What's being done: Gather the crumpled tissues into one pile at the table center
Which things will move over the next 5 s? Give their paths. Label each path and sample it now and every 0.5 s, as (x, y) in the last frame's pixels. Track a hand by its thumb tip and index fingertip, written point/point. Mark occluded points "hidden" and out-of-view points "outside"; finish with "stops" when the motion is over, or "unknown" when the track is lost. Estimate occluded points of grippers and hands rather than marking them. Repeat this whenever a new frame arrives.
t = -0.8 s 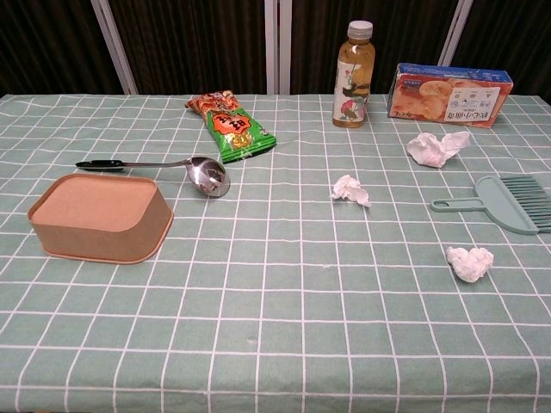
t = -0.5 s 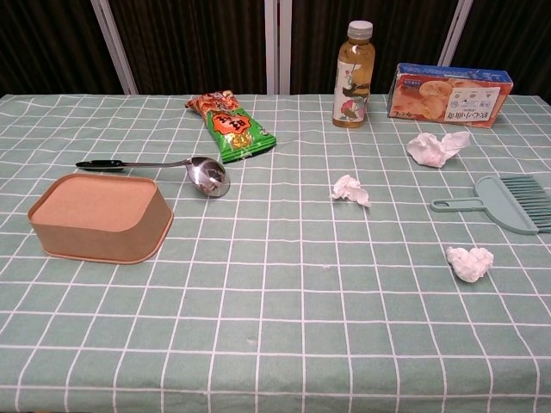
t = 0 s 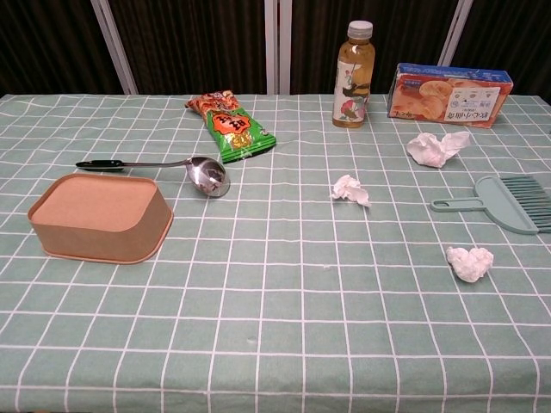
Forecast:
small teal hand brush: (507, 205) (507, 205) (507, 205) (507, 198) (500, 167) (476, 128) (423, 156) (381, 175) (383, 151) (476, 170) (502, 219)
large crumpled white tissue: (436, 149) (436, 149) (436, 149) (436, 149) (436, 149) (436, 149) (417, 163) (375, 184) (364, 190) stops
small crumpled white tissue: (350, 190) (350, 190) (350, 190) (350, 190) (350, 190) (350, 190) (350, 190) (333, 196) (323, 198) stops
five-fingered robot hand: outside outside (459, 216)/(438, 192) (461, 204)/(445, 186) (457, 162)/(447, 144) (442, 109)/(435, 94) (390, 136)/(383, 122) (353, 152)/(345, 138) (363, 124)/(354, 107) (456, 130)/(453, 112) (479, 175)/(478, 157)

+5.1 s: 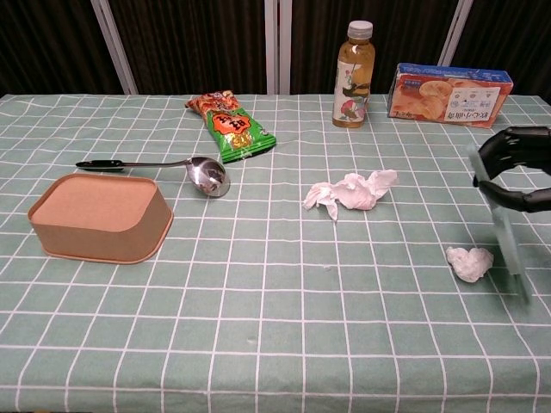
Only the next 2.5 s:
small teal hand brush: (503, 230) (419, 206) (370, 184) (387, 145) (490, 146) (514, 193)
round crumpled white tissue: (469, 263) (411, 245) (362, 222) (351, 218) stops
five-fingered robot hand: (480, 185)/(478, 168) (393, 166)/(397, 151) (341, 145)/(348, 130) (360, 104)/(366, 90) (446, 128)/(443, 111) (474, 184)/(448, 158)

